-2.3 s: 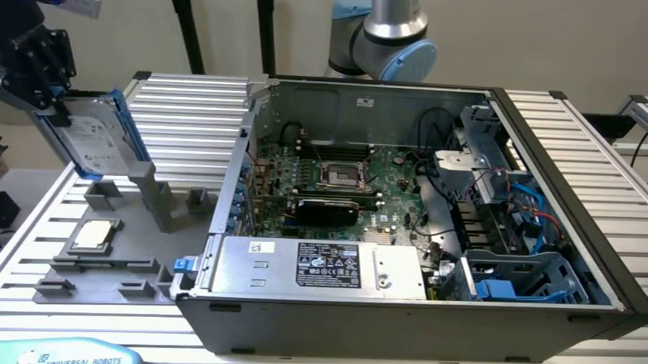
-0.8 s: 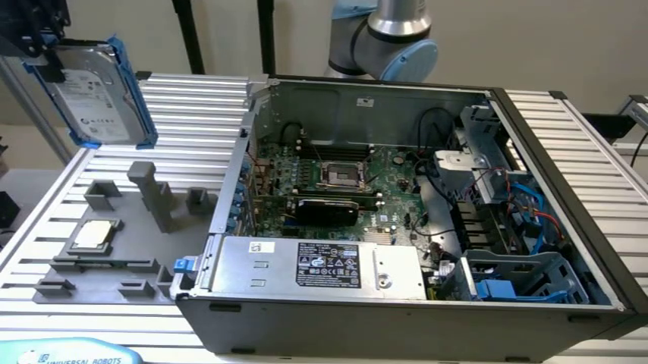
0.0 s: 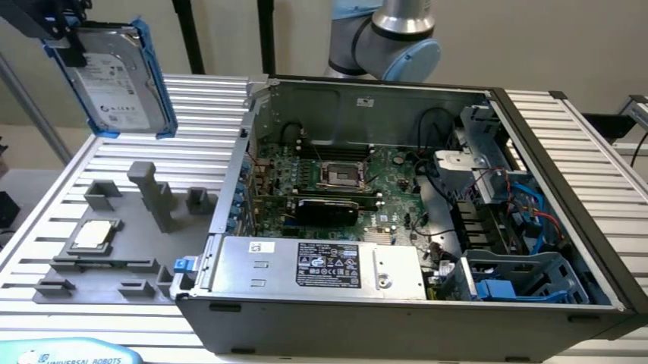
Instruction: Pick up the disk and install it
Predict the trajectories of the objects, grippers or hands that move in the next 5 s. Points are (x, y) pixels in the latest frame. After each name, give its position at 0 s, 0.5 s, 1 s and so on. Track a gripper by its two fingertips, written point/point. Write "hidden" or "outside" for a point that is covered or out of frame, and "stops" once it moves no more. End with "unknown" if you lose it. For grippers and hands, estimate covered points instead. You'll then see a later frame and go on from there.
hard disk in blue caddy: (114, 79) (131, 76) (147, 74) (163, 71) (179, 69) (197, 70) (215, 72) (233, 74) (254, 77) (275, 81) (296, 84)
gripper: (88, 58)/(80, 67) (102, 49)/(94, 59) (118, 46)/(111, 56) (135, 45)/(128, 54) (152, 44)/(146, 54) (170, 46)/(165, 56) (189, 47)/(184, 58) (209, 50)/(204, 60) (229, 52)/(226, 63) (249, 55)/(247, 66) (271, 58)/(269, 69)

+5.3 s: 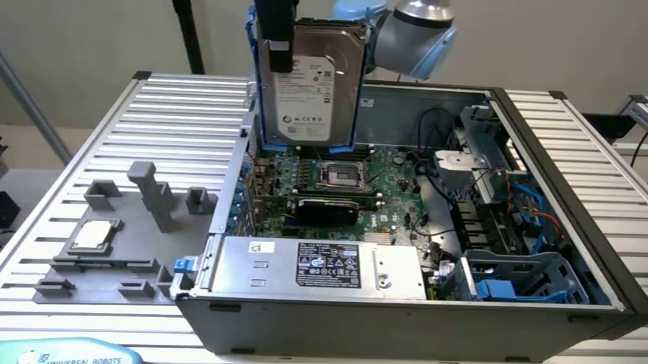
hard disk in blue caddy: (309, 86) (333, 91) (358, 94) (381, 99) (403, 104) (422, 111) (442, 118) (462, 125) (481, 132) (501, 141) (520, 151)
gripper: (283, 60)/(282, 71) (305, 64)/(305, 76) (327, 68)/(328, 80) (350, 72)/(352, 85) (374, 76)/(377, 90) (394, 83)/(398, 97) (412, 90)/(417, 104) (429, 98)/(436, 113) (447, 106)/(455, 122) (467, 115)/(476, 132) (487, 125)/(497, 143)

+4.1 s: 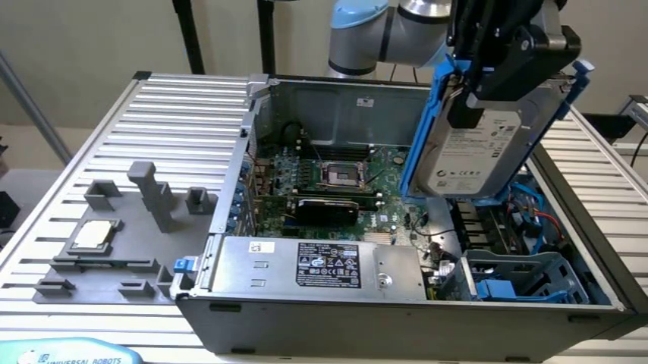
hard disk in blue caddy: (485, 133) (505, 143) (523, 153) (540, 165) (557, 176) (561, 181) (566, 187) (571, 192) (575, 198) (576, 201) (573, 205)
gripper: (451, 108)/(459, 124) (471, 117)/(480, 134) (491, 127)/(501, 145) (512, 136)/(524, 156) (532, 145)/(546, 165) (553, 158)/(568, 179) (558, 168)/(573, 189) (558, 168)/(573, 189) (558, 168)/(573, 189) (558, 168)/(572, 189) (555, 172)/(569, 193)

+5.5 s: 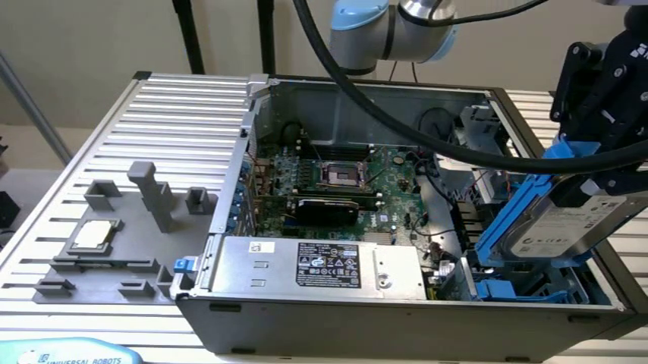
hard disk in blue caddy: (568, 211) (563, 217) (562, 218) (561, 221) (559, 222) (557, 224) (555, 227) (553, 230) (551, 234) (548, 236) (546, 239)
gripper: (549, 180)/(562, 200) (545, 185)/(557, 205) (543, 187)/(556, 207) (543, 188)/(555, 209) (542, 190)/(555, 211) (541, 193)/(554, 213) (541, 195)/(553, 215) (539, 198)/(551, 218) (536, 201)/(548, 221) (534, 204)/(545, 225) (532, 206)/(543, 227)

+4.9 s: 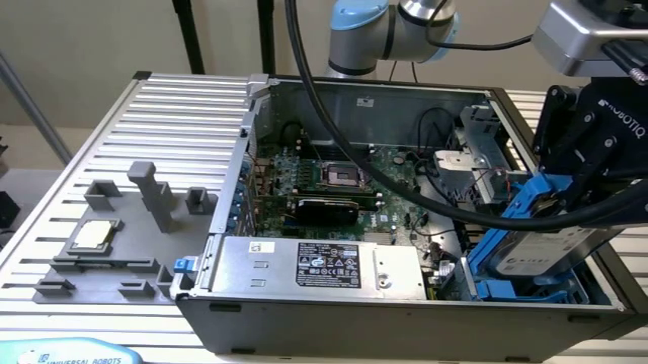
hard disk in blue caddy: (547, 239) (544, 241) (542, 244) (540, 247) (538, 250) (535, 254) (532, 257) (529, 261) (527, 264) (524, 267) (522, 271)
gripper: (532, 206)/(543, 226) (529, 208)/(540, 229) (527, 211)/(538, 231) (524, 214)/(534, 234) (520, 217)/(531, 237) (517, 221)/(526, 241) (513, 226)/(522, 245) (509, 230)/(518, 250) (506, 235)/(514, 254) (502, 239)/(511, 258) (500, 242)/(509, 261)

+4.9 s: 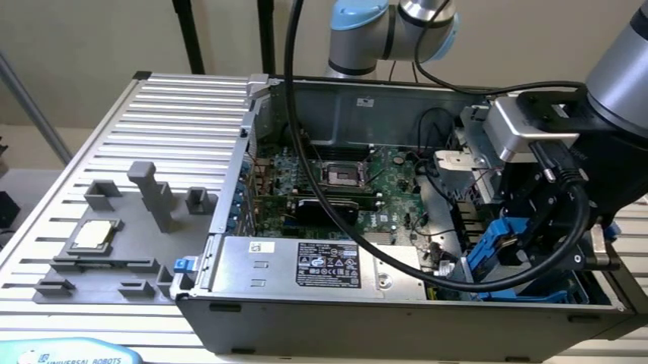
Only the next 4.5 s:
hard disk in blue caddy: (522, 270) (519, 275) (516, 279) (512, 284) stops
gripper: (501, 241)/(509, 261) (499, 239)/(510, 264) (499, 238)/(510, 264) (502, 234)/(514, 260) (503, 233)/(514, 259) (503, 233)/(514, 259) (503, 233)/(515, 259) (504, 232)/(515, 258) (513, 229)/(522, 247) (529, 232)/(530, 235)

